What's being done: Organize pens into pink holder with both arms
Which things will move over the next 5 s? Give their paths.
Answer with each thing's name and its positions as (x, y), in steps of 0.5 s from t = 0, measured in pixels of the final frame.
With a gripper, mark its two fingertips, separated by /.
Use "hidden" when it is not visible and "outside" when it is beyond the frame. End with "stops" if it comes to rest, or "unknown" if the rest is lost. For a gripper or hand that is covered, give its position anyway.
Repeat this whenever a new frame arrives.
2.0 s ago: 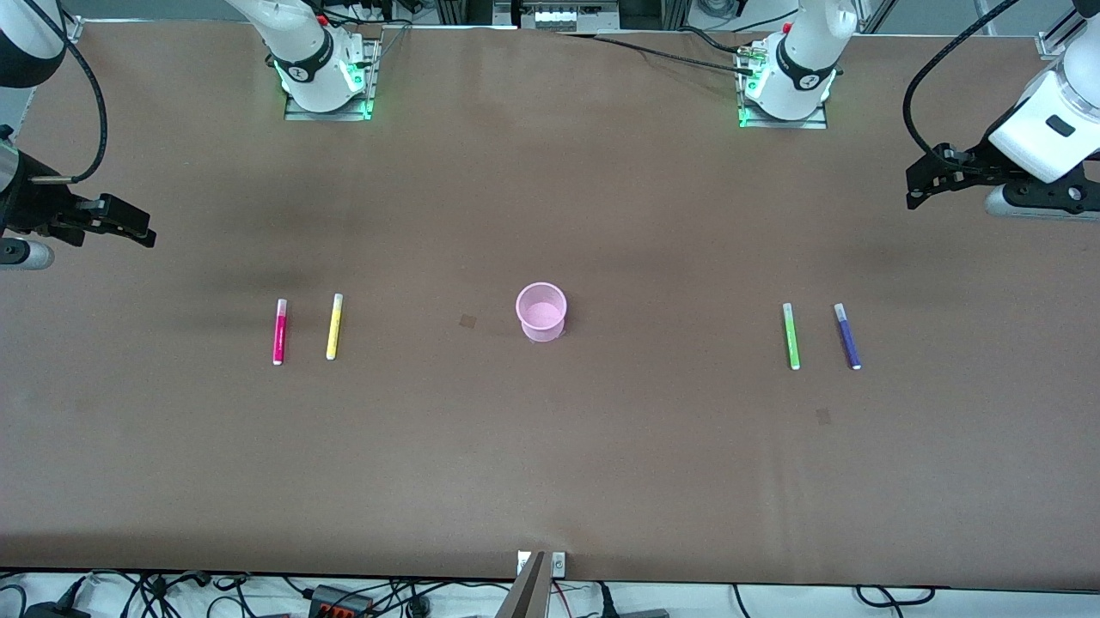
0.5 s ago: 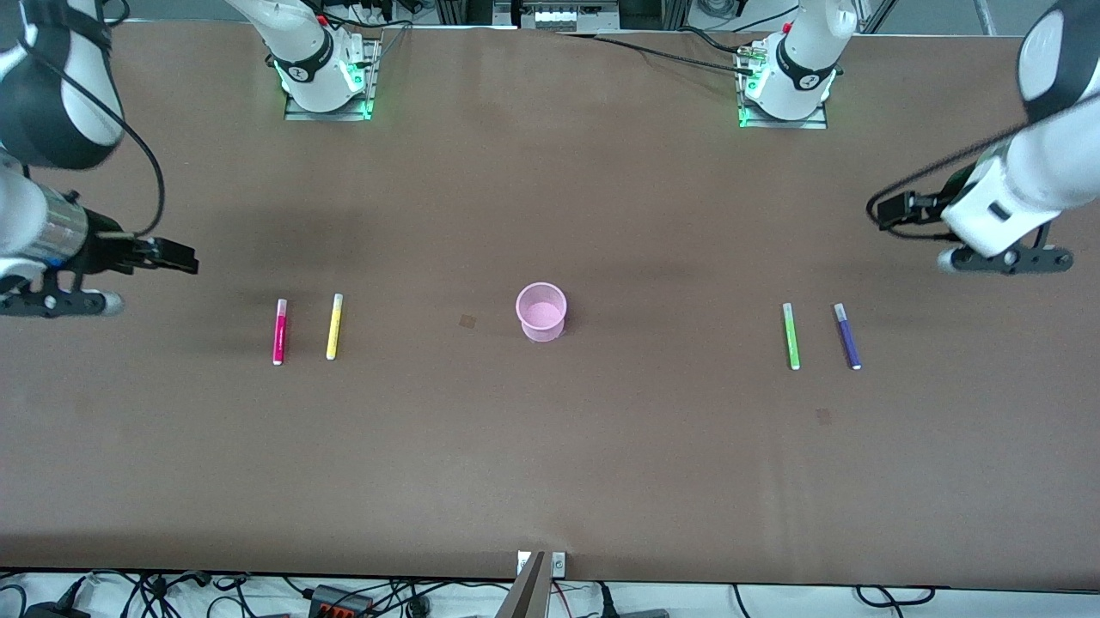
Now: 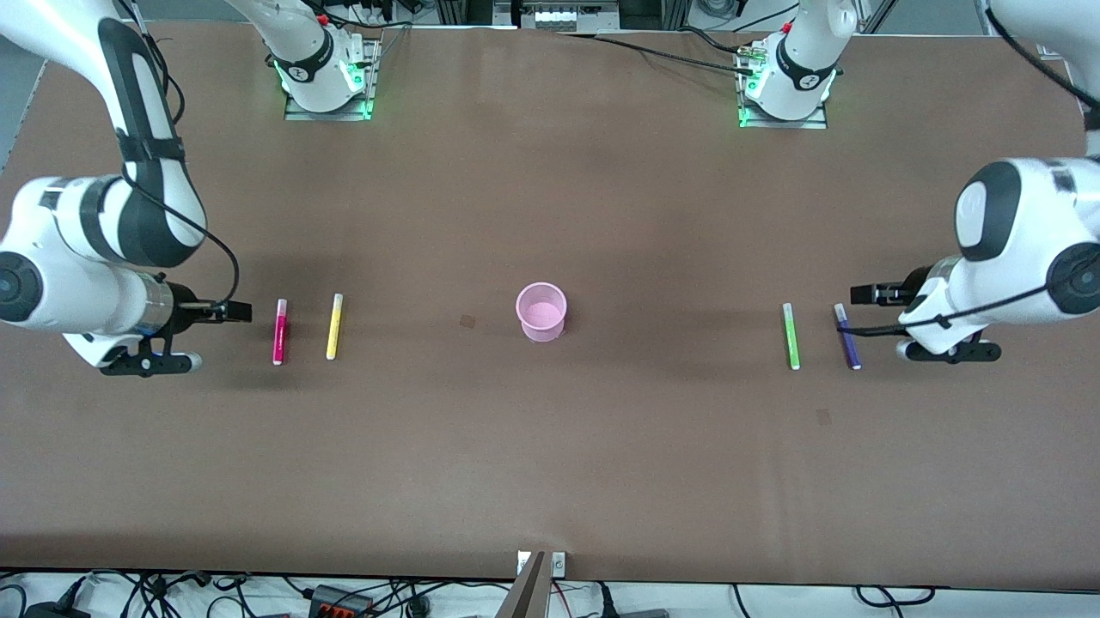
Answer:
pink pen: (280, 331) (280, 331) (280, 331) (280, 331) (280, 331) (280, 331) (279, 332) (275, 334) (282, 335) (307, 337) (340, 340)
purple pen: (847, 336) (847, 336) (847, 336) (847, 336) (847, 336) (846, 335) (846, 333) hidden hidden (536, 302) (530, 300)
robot's left gripper: (855, 296)/(907, 296) (846, 337)/(890, 337) (832, 345)/(870, 343) (834, 356)/(868, 354) (836, 359)/(862, 357) (846, 358)/(854, 358) (849, 354)/(858, 354) (792, 348)/(801, 352) (635, 296)/(643, 304) (535, 293)/(538, 304) (505, 282)/(504, 292)
robot's right gripper: (194, 317)/(245, 316) (223, 343)/(271, 341) (240, 347)/(286, 345) (252, 350)/(297, 348) (257, 353)/(298, 351) (264, 352)/(293, 350) (271, 352)/(287, 351) (274, 352)/(283, 351) (260, 358)/(268, 355) (292, 357)/(301, 351) (349, 357)/(356, 349)

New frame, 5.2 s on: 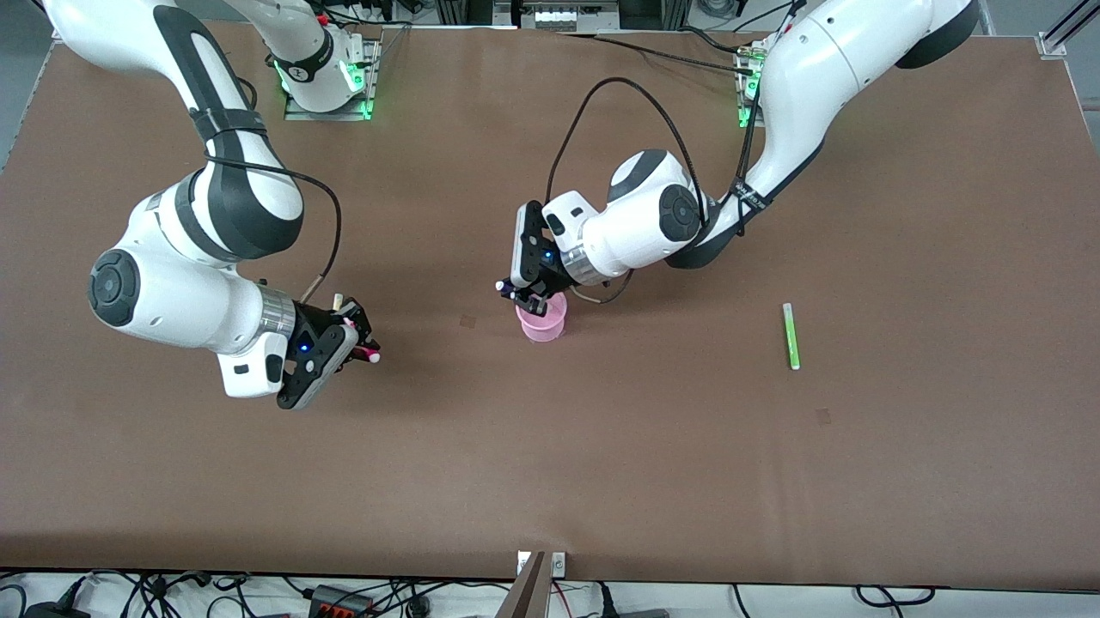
pink pen: (354, 342) (367, 344) (396, 340) (449, 328) (499, 317) (543, 307) (564, 305) stops
robot's left gripper: (506, 285)/(505, 294) (511, 293)/(509, 307) (525, 283)/(521, 328) (580, 244)/(590, 297) (722, 261)/(758, 307) (839, 275)/(896, 312) (905, 264)/(973, 283) (917, 212)/(988, 220) stops
robot's right gripper: (367, 356)/(373, 348) (380, 359)/(385, 350) (396, 353)/(401, 344) (420, 353)/(426, 343) (530, 320)/(534, 310) (589, 295)/(591, 285) (583, 305)/(584, 296) (582, 310)/(584, 301) stops

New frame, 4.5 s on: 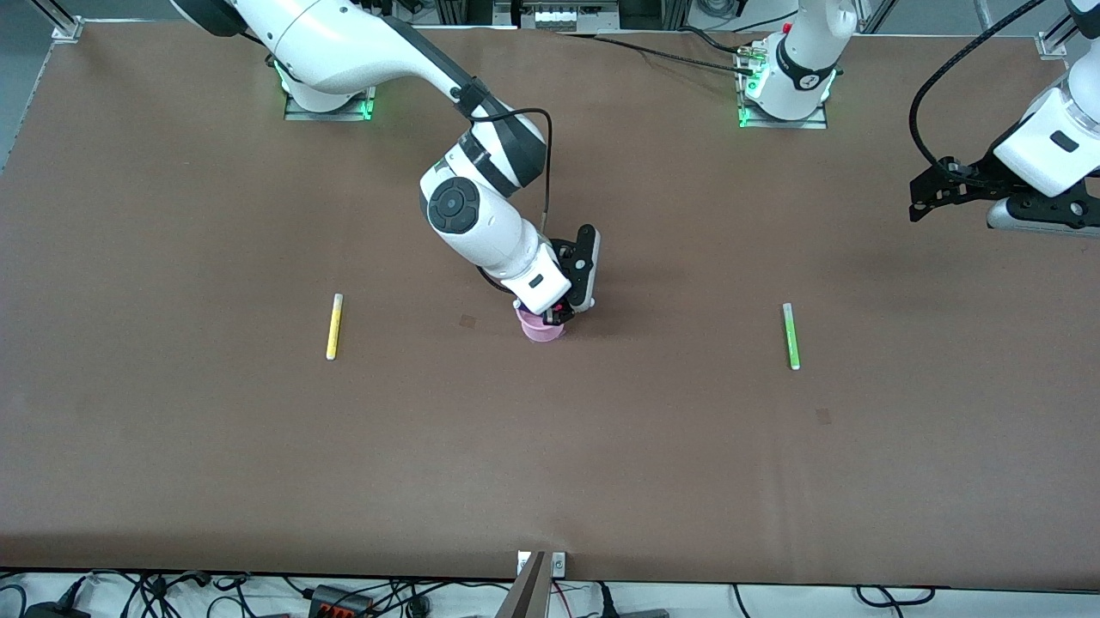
pink pen: (562, 309) (560, 311) (557, 314) (557, 314) (554, 318) (546, 329) (548, 327) (552, 321) stops
purple pen: (538, 312) hidden hidden hidden hidden (521, 343) hidden hidden hidden hidden hidden
robot's right gripper: (580, 309)/(581, 300) (573, 313)/(574, 304) (574, 316)/(576, 307) (574, 316)/(576, 307) (572, 318)/(574, 310) (551, 339)/(553, 330) (564, 329)/(566, 320) (573, 321)/(575, 312) (576, 317)/(578, 308) (575, 311)/(576, 303) (570, 325)/(576, 289)

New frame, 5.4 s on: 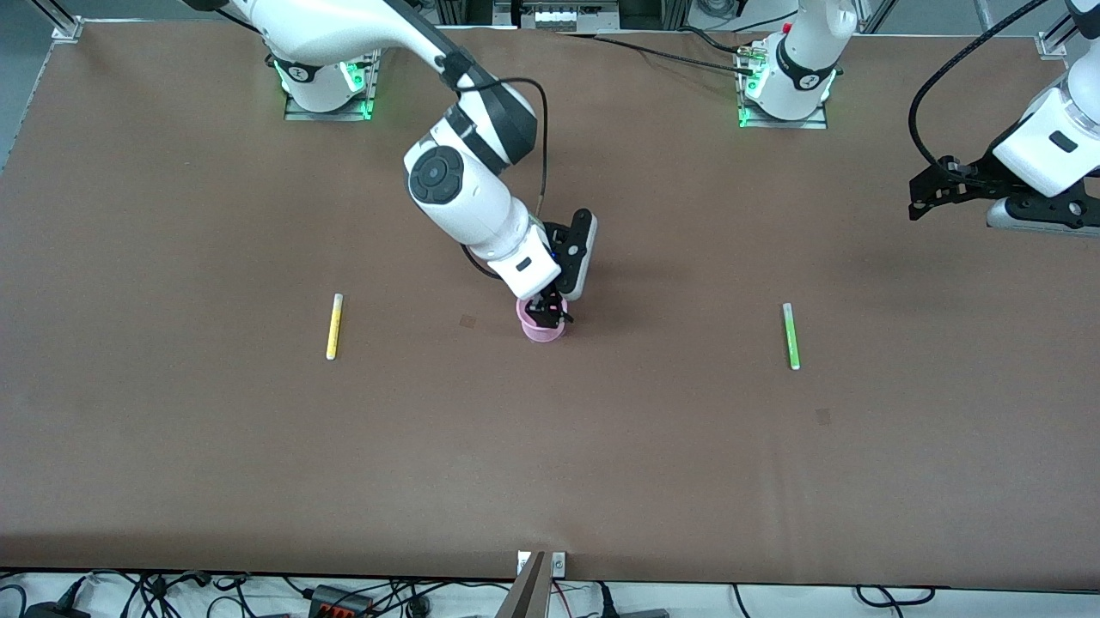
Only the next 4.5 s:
robot's right gripper: (567, 320)/(579, 271) (497, 307)/(531, 263) (393, 303)/(442, 281) (313, 300)/(370, 290) (244, 299)/(307, 297) (167, 295)/(231, 300) (68, 273)/(133, 282) (56, 251)/(126, 254) (86, 248)/(154, 249) (75, 255)/(144, 256)

